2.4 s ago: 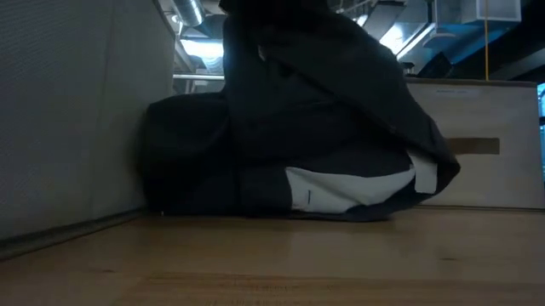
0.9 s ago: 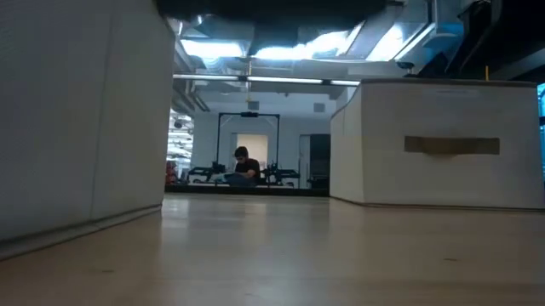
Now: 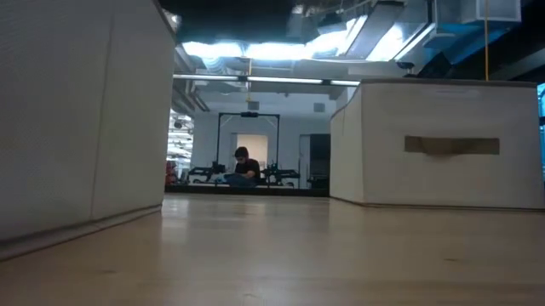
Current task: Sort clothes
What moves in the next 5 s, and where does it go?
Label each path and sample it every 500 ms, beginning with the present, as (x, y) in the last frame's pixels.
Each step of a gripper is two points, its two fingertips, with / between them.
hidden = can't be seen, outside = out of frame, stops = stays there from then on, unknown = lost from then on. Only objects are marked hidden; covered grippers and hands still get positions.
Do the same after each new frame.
black trousers: (234, 4) (253, 25) (266, 39) (268, 42) (270, 40) (306, 23) (373, 37) (406, 61) (420, 97) (428, 123) (430, 128)
right gripper: outside outside outside outside outside outside outside (397, 17)/(404, 19) (401, 66)/(408, 68) (410, 111)/(417, 112) (409, 133)/(418, 134)

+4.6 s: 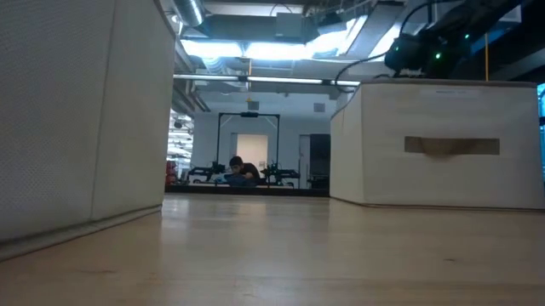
right gripper: (412, 119)/(419, 121) (409, 136)/(417, 138) (396, 121)/(422, 123) (396, 89)/(426, 92) (371, 104)/(400, 109) (376, 70)/(411, 77) (380, 36)/(422, 46) (388, 8)/(434, 20) (406, 7)/(453, 19) (419, 13)/(466, 25) (427, 28)/(472, 39)

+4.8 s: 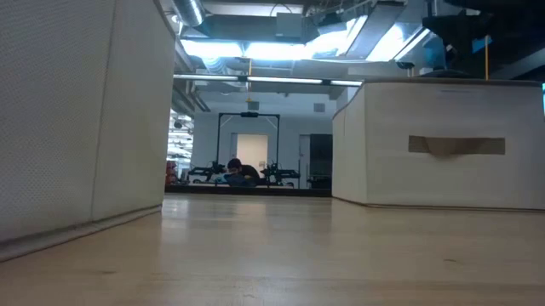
right gripper: (422, 22)/(468, 34) (434, 37)/(478, 47) (436, 46)/(480, 55) (437, 55)/(481, 62) (438, 60)/(482, 68) (438, 74)/(482, 80) (436, 77)/(479, 83) (439, 72)/(482, 78) (441, 71)/(484, 78) stops

